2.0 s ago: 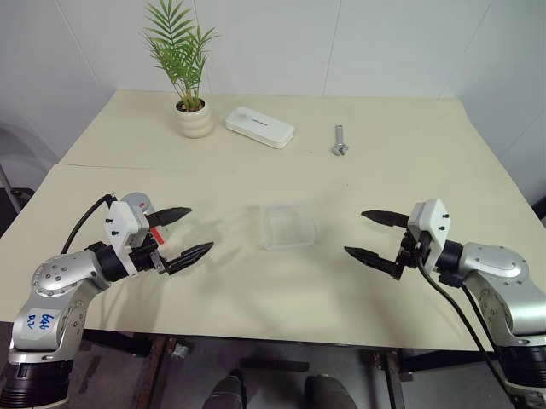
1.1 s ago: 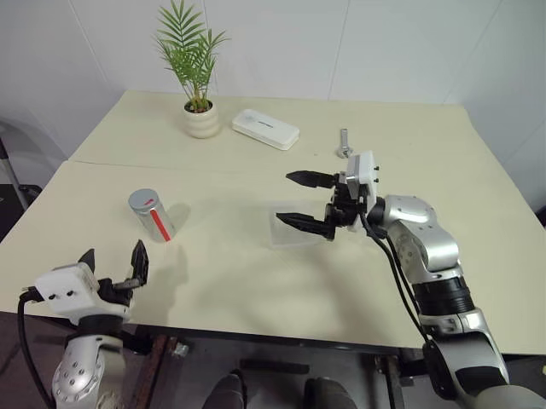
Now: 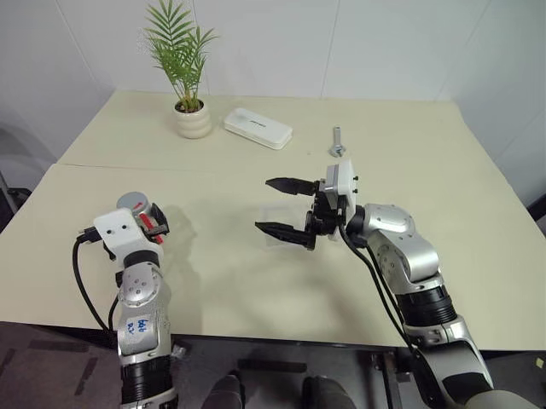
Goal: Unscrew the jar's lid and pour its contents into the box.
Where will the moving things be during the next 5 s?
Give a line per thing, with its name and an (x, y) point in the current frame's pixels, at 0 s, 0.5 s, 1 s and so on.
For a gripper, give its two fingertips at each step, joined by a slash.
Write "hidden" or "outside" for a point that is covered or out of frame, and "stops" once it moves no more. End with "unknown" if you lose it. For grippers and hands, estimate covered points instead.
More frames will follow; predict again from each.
silver jar with red stripe: (142, 220) (142, 220) (135, 219) (162, 211) (182, 223) (185, 227) (186, 227) (187, 227) (186, 222) (228, 227) (244, 227)
gray lid with red arrow: (132, 204) (132, 204) (126, 202) (153, 192) (175, 206) (179, 210) (180, 210) (180, 210) (179, 205) (225, 207) (242, 207)
left gripper: (111, 212)/(154, 203) (118, 210)/(154, 200) (111, 209)/(148, 201) (147, 196)/(182, 201) (169, 208)/(201, 217) (168, 209)/(203, 224) (167, 209)/(202, 222) (170, 209)/(205, 216) (171, 205)/(206, 211) (230, 209)/(252, 227) (247, 209)/(266, 230)
right gripper: (264, 182)/(254, 223) (265, 181)/(255, 222) (266, 183)/(255, 222) (274, 178)/(261, 215) (279, 177)/(264, 212) (281, 179)/(267, 214) (286, 187)/(276, 226) (285, 192)/(278, 233) (286, 194)/(278, 235) (265, 176)/(254, 217) (244, 179)/(229, 219)

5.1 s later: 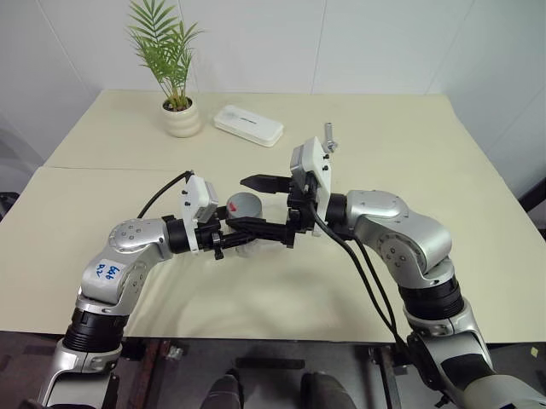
silver jar with red stripe: (246, 227) (248, 225) (251, 228) (251, 227) (244, 215) (253, 215) stops
gray lid with red arrow: (244, 206) (247, 204) (251, 208) (252, 205) (242, 192) (251, 191) stops
left gripper: (248, 209)/(267, 229) (251, 207)/(270, 228) (256, 210)/(273, 233) (258, 208)/(275, 234) (249, 196)/(269, 218) (258, 196)/(278, 217) stops
right gripper: (240, 181)/(224, 221) (239, 185)/(227, 216) (238, 190)/(235, 220) (241, 187)/(247, 223) (241, 167)/(240, 210) (223, 162)/(222, 208) (246, 153)/(245, 194) (287, 152)/(286, 184) (231, 173)/(232, 214) (249, 163)/(246, 202) (255, 163)/(251, 202)

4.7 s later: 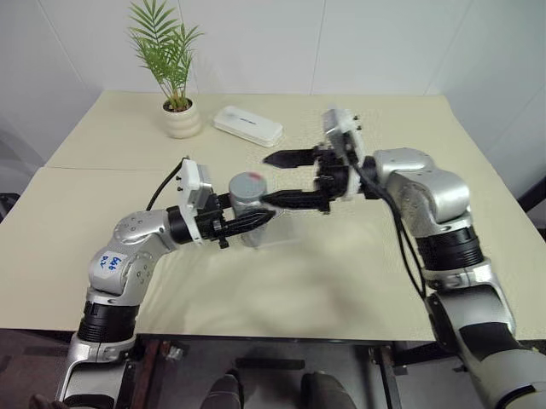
silver jar with red stripe: (250, 212) (254, 216) (258, 219) (257, 219) (254, 218) (252, 217) (252, 217) (250, 215) (242, 212) (241, 202) (231, 185)
gray lid with red arrow: (247, 187) (252, 190) (256, 193) (255, 193) (252, 193) (250, 193) (250, 192) (262, 192) (329, 200) (358, 219) (359, 225)
left gripper: (255, 193)/(276, 212) (259, 197)/(281, 216) (263, 200)/(285, 221) (262, 200)/(284, 221) (259, 200)/(280, 220) (257, 199)/(278, 220) (257, 199)/(278, 219) (254, 197)/(276, 217) (245, 194)/(268, 212) (243, 185)/(266, 201) (237, 169)/(256, 186)
right gripper: (263, 160)/(258, 199) (250, 165)/(245, 204) (237, 170)/(232, 210) (243, 166)/(238, 206) (253, 162)/(250, 200) (254, 162)/(252, 200) (242, 170)/(241, 204) (251, 175)/(248, 202) (326, 186)/(314, 205) (366, 204)/(343, 219) (352, 187)/(335, 221)

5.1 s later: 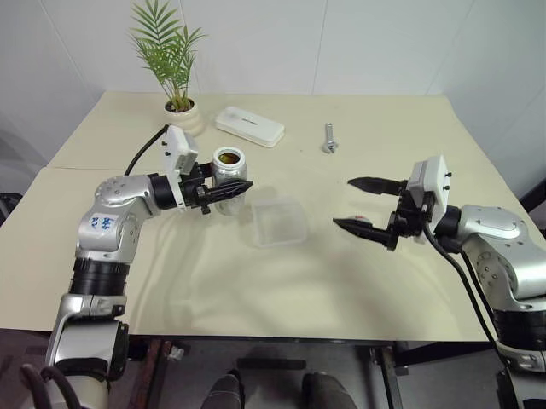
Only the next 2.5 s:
silver jar with red stripe: (229, 181) (227, 152) (242, 157) (229, 170) (185, 185) (141, 199)
left gripper: (235, 166)/(253, 182) (246, 129)/(242, 162) (249, 152)/(263, 158) (227, 171)/(251, 166) (177, 180)/(207, 177) (127, 190)/(162, 189)
right gripper: (347, 181)/(333, 220) (345, 198)/(328, 233) (342, 196)/(324, 229) (340, 194)/(321, 227) (337, 192)/(319, 225) (333, 190)/(316, 223)

